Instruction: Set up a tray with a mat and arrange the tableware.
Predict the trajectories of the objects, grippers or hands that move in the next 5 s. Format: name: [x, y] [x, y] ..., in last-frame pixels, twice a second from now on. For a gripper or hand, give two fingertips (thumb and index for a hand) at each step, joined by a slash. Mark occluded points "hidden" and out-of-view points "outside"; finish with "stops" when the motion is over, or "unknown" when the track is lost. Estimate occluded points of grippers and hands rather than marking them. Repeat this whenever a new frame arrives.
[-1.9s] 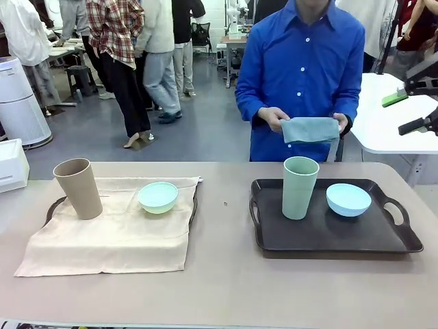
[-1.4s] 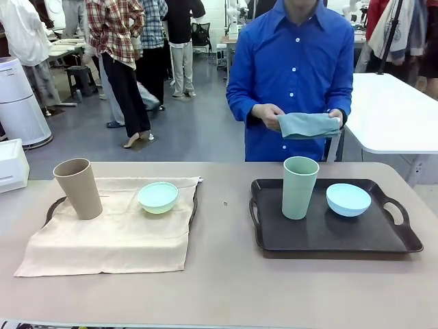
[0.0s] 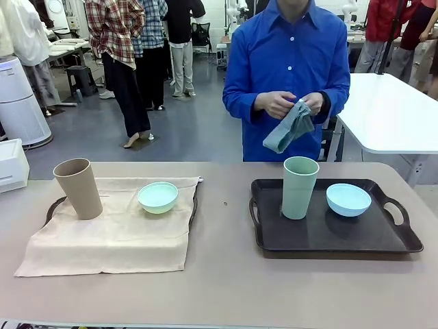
teal cloth mat: [291, 127] [289, 130] [287, 133] [289, 134] [291, 136] [297, 137] [296, 128] [285, 122] [279, 126] [281, 130] [283, 132]
hand on the left: [296, 97]/[294, 105] [293, 96]/[290, 106] [290, 96]/[287, 107] [288, 98]/[285, 107] [290, 102]/[288, 110] [272, 104]/[270, 111] [252, 97]/[254, 105] [257, 76]/[258, 83] [280, 77]/[280, 82] [290, 86]/[289, 93] [289, 88]/[287, 96]
hand on the right: [301, 100]/[306, 104] [297, 100]/[301, 105] [294, 100]/[297, 106] [293, 99]/[295, 105] [294, 103]/[296, 109] [320, 102]/[325, 107] [341, 102]/[346, 110] [331, 123]/[333, 130] [307, 107]/[309, 113] [296, 89]/[297, 95] [294, 88]/[295, 95]
robot's left gripper: outside outside outside [19, 73]/[10, 98] [104, 85]/[84, 80] [154, 140]/[145, 136] [154, 133]/[144, 130] [166, 134]/[157, 129] [226, 143]/[223, 125] [260, 162]/[258, 142] [272, 163]/[268, 149]
robot's right gripper: outside outside outside outside outside outside/[431, 159] outside/[431, 158] [435, 166]/[413, 157] [422, 162]/[396, 159] [412, 168]/[387, 167] [402, 168]/[378, 167]

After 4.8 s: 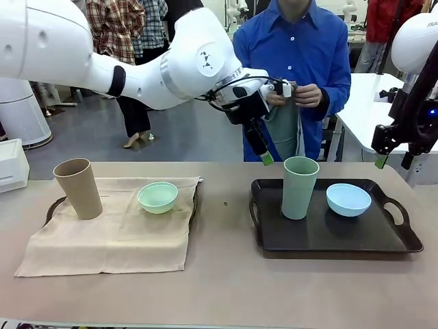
teal cloth mat: [284, 130] [281, 134] [288, 132] [296, 131] [296, 130] [293, 132] [289, 136] [289, 138] [294, 140] [298, 142] [296, 150]
hand on the left: [290, 87]/[287, 96] [287, 90]/[287, 97] [292, 90]/[293, 97] [297, 90]/[298, 97] [297, 89]/[298, 96] [294, 90]/[295, 97] [292, 92]/[292, 100] [288, 94]/[288, 103] [280, 96]/[281, 104] [273, 97]/[275, 105] [249, 101]/[250, 110]
hand on the right: [295, 89]/[296, 95] [294, 87]/[294, 94] [296, 87]/[300, 94] [299, 86]/[305, 95] [300, 89]/[305, 96] [299, 91]/[303, 98] [296, 90]/[299, 98] [301, 89]/[303, 99] [312, 94]/[314, 102] [324, 98]/[324, 104] [336, 106]/[339, 112]
robot's left gripper: [269, 163]/[266, 147] [272, 162]/[268, 149] [272, 163]/[268, 150] [262, 183]/[265, 164] [265, 186]/[269, 166] [282, 190]/[280, 172] [290, 187]/[286, 170] [296, 194]/[293, 177] [304, 195]/[302, 181] [305, 190]/[304, 186] [305, 189]/[304, 185]
robot's right gripper: [405, 168]/[380, 167] [402, 167]/[377, 166] [401, 167]/[377, 167] [378, 177]/[356, 177] [376, 185]/[354, 186] [377, 187]/[355, 187] [378, 196]/[356, 196] [372, 205]/[351, 203] [369, 204]/[353, 202] [362, 204]/[361, 204] [362, 203]/[361, 203]

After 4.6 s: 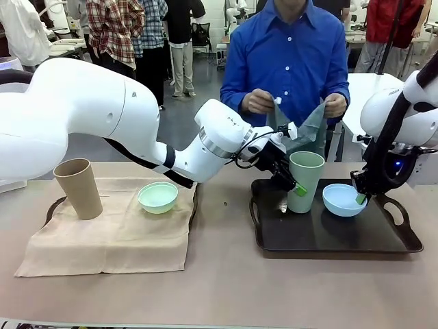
tall green cup: [305, 182] [303, 180] [302, 166] [302, 148] [303, 144] [303, 145] [303, 145] [303, 145] [303, 145] [303, 145] [302, 166]
light blue bowl: [345, 199] [347, 198] [367, 173] [393, 150] [400, 144] [400, 145] [400, 145] [400, 145] [400, 145] [400, 145] [376, 162]
teal cloth mat: [299, 142] [294, 149] [290, 144] [300, 137] [315, 163] [328, 205] [335, 229] stops
hand on the left: [271, 97]/[274, 106] [247, 102]/[248, 110] [235, 108]/[236, 115] [226, 116]/[228, 124] [235, 159]/[237, 167] [250, 212]/[252, 221] [248, 208]/[244, 218] [257, 174]/[248, 184] [254, 162]/[249, 168] [264, 145]/[259, 151] [257, 157]/[252, 163]
hand on the right: [326, 99]/[326, 105] [337, 107]/[339, 113] [344, 106]/[343, 115] [375, 102]/[375, 115] [408, 145]/[412, 156] [429, 204]/[436, 213] [417, 201]/[427, 217] [370, 176]/[376, 180] [356, 160]/[360, 165] [325, 138]/[322, 147] [325, 156]/[328, 163]
robot's left gripper: [304, 194]/[302, 180] [303, 192]/[301, 179] [301, 180]/[297, 165] [304, 162]/[299, 142] [302, 162]/[297, 143] [302, 162]/[297, 142] [302, 162]/[297, 142] [302, 162]/[297, 142] [302, 162]/[297, 142] [302, 162]/[297, 143] [300, 182]/[298, 162]
robot's right gripper: [364, 204]/[359, 203] [362, 202]/[361, 202] [385, 171]/[383, 171] [420, 144]/[419, 144] [421, 141]/[420, 141] [421, 141]/[420, 141] [421, 141]/[420, 141] [421, 141]/[420, 141] [421, 141]/[420, 141] [421, 141]/[419, 142] [396, 159]/[395, 159]

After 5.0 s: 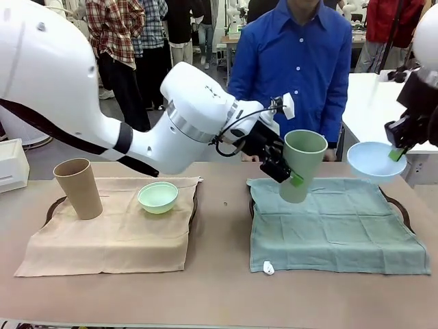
tall green cup: [302, 166] [301, 174] [300, 180] [298, 184] stops
light blue bowl: [376, 162] [364, 177] [356, 189] [353, 195] [353, 199] [355, 203] stops
hand on the left: [257, 157]/[252, 163] [254, 159]/[249, 166] [249, 160]/[245, 168] [239, 159]/[235, 167] [232, 157]/[228, 166] [229, 156]/[226, 165] [230, 157]/[226, 165] [232, 157]/[228, 165] stops
hand on the right: [325, 156]/[328, 163] [327, 159]/[330, 166] [325, 160]/[329, 168] [316, 160]/[320, 168] [310, 158]/[314, 167] stops
robot's left gripper: [300, 182]/[298, 162] [301, 191]/[299, 173] [301, 192]/[298, 175] [299, 198]/[296, 181] [297, 200]/[294, 181] [296, 200]/[294, 181] [278, 206]/[271, 190] [247, 199]/[235, 184] [238, 163]/[216, 152] stops
robot's right gripper: [396, 159]/[395, 159] [378, 176]/[377, 177] [374, 187]/[373, 187] [370, 194]/[368, 194] [382, 195]/[359, 196] [390, 196]/[364, 198] [422, 175]/[389, 179] outside/[420, 162] outside/[433, 153] outside/[435, 148] outside/[435, 148]

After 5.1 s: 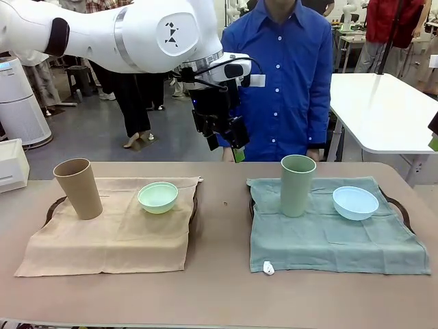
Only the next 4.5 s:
hand on the left: [234, 158]/[230, 167] [232, 159]/[228, 167] [226, 160]/[222, 168] [224, 161]/[219, 168] [229, 162]/[224, 169] [237, 162]/[232, 170] [234, 162]/[229, 170] [229, 161]/[224, 170] [227, 162]/[223, 170] [225, 161]/[220, 169]
hand on the right: [307, 158]/[311, 166] [305, 158]/[309, 166] [300, 158]/[304, 166] [298, 159]/[302, 167] [307, 162]/[311, 170] [317, 167]/[321, 175] [314, 169]/[319, 176] [308, 167]/[312, 174] [305, 165]/[309, 172] [302, 163]/[306, 171]
robot's left gripper: [240, 160]/[216, 149] [240, 160]/[216, 149] [215, 152]/[195, 144] [105, 148]/[88, 146] [53, 142]/[37, 155] [5, 124]/[5, 156] outside outside outside outside
robot's right gripper: outside/[435, 148] outside/[435, 148] outside outside outside outside outside outside stops

